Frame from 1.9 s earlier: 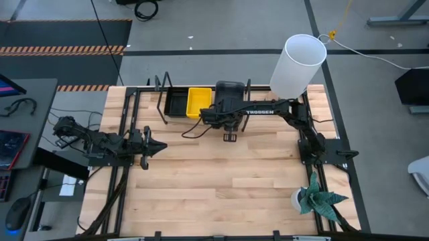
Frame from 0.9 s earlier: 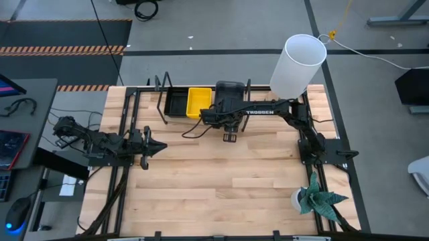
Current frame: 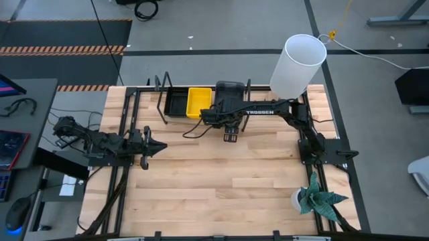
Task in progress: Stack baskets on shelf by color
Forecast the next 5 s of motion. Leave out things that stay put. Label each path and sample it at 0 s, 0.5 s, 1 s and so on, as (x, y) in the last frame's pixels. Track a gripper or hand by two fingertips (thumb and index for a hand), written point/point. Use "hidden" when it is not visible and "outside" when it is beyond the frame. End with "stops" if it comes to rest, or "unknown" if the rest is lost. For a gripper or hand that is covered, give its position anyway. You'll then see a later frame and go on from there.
robot's right gripper: (233, 129)/(235, 122) (236, 132)/(237, 121) (238, 130)/(240, 118) (237, 123)/(241, 111) (241, 117)/(245, 103) (256, 112)/(260, 100) (272, 112)/(274, 102) (279, 118)/(278, 107) (287, 115)/(286, 106) (277, 117)/(277, 110) (292, 119)/(291, 114)

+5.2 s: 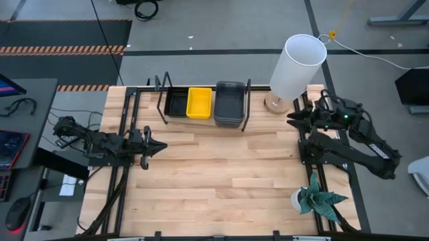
robot's right gripper: (287, 121)/(286, 116) (287, 122)/(287, 116) (285, 123)/(285, 118) (284, 122)/(283, 117) (283, 121)/(281, 116) (274, 124)/(273, 120) (270, 123)/(270, 120) stops

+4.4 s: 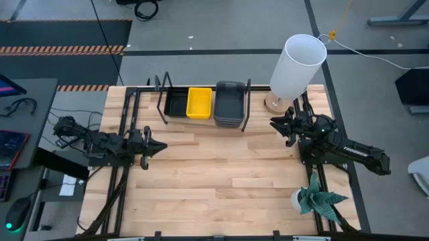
black computer mouse: (18, 214) (18, 214) (18, 214) (18, 214) (18, 214) (18, 214) (18, 214) (18, 214) (19, 209) stops
human hand: outside outside outside outside outside outside outside outside (2, 205)/(12, 195) (5, 203)/(21, 193) (5, 204)/(21, 194)

